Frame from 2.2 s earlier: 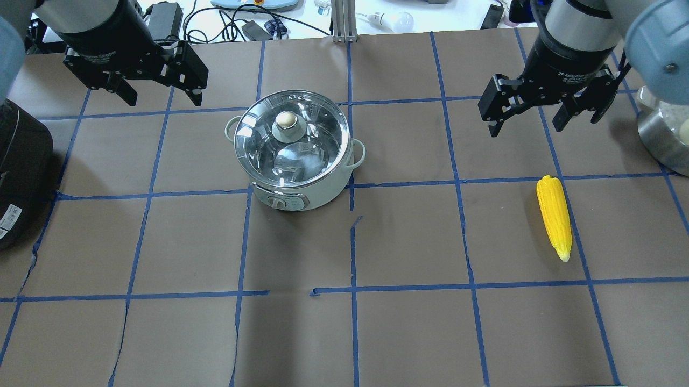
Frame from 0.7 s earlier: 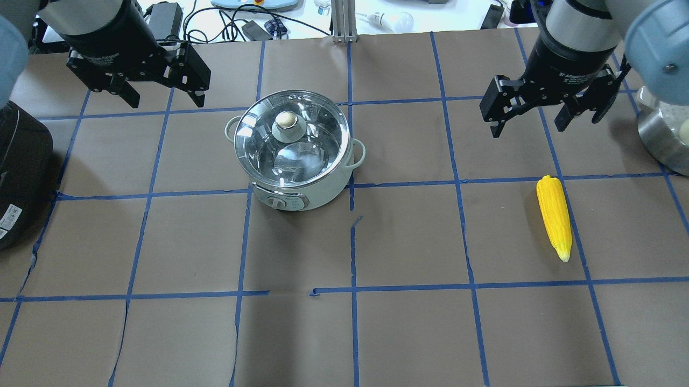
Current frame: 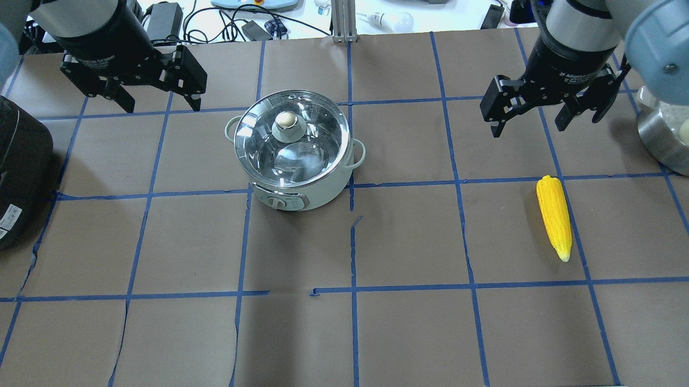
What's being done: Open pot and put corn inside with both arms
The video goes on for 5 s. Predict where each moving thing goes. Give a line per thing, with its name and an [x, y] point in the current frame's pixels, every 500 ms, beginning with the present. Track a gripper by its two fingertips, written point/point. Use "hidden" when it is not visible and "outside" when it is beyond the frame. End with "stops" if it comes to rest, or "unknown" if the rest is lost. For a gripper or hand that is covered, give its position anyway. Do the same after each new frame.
glass pot lid: [292, 138] [292, 138] [292, 138] [292, 138] [292, 138] [292, 138] [292, 138] [292, 138] [292, 138] [287, 128] [253, 112]
robot's left gripper: [136, 108]/[196, 106] [137, 109]/[198, 107] [137, 109]/[198, 107] [137, 109]/[198, 107] [152, 105]/[210, 99] [214, 99]/[264, 94] [256, 109]/[301, 103] [265, 118]/[306, 114] [272, 123]/[304, 120] [278, 120]/[301, 117] [241, 91]/[266, 88]
robot's right gripper: [497, 132]/[556, 126] [497, 132]/[556, 126] [497, 132]/[557, 126] [497, 133]/[557, 127] [496, 130]/[555, 125] [505, 128]/[562, 123] [536, 145]/[587, 145] [545, 184]/[589, 184] [542, 208]/[583, 209] [538, 208]/[576, 209] [545, 203]/[564, 204]

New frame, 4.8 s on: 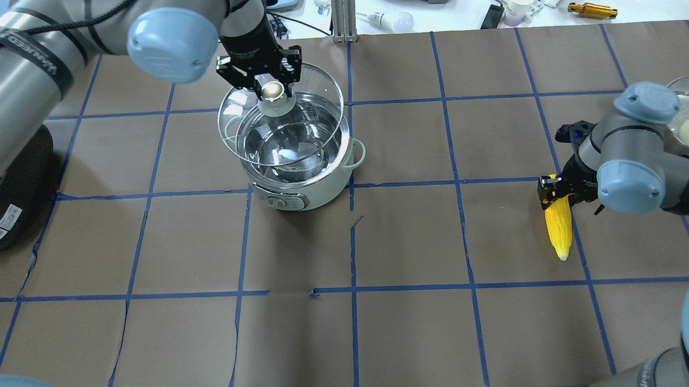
glass pot lid: [281, 114] [198, 113] [156, 144] [151, 174] [149, 184] [147, 188] stops
yellow corn cob: [558, 216] [536, 192] [461, 143] [356, 115] [324, 119] [313, 132] [302, 145] stops
robot's left gripper: [265, 98]/[289, 95] [181, 96]/[205, 91] [131, 134]/[153, 129] [132, 166]/[152, 163] [130, 173]/[150, 170] [126, 176]/[146, 174] [127, 180]/[147, 177] [118, 177]/[155, 172] [134, 140]/[176, 131] [157, 101]/[210, 95] [159, 105]/[218, 103]
robot's right gripper: [544, 205]/[568, 206] [529, 181]/[549, 182] [451, 121]/[471, 122] [343, 96]/[360, 95] [299, 103]/[315, 100] [280, 119]/[300, 114] [268, 112]/[309, 102] [330, 76]/[376, 70] [436, 86]/[488, 83] [488, 117]/[545, 112] [484, 133]/[543, 130]

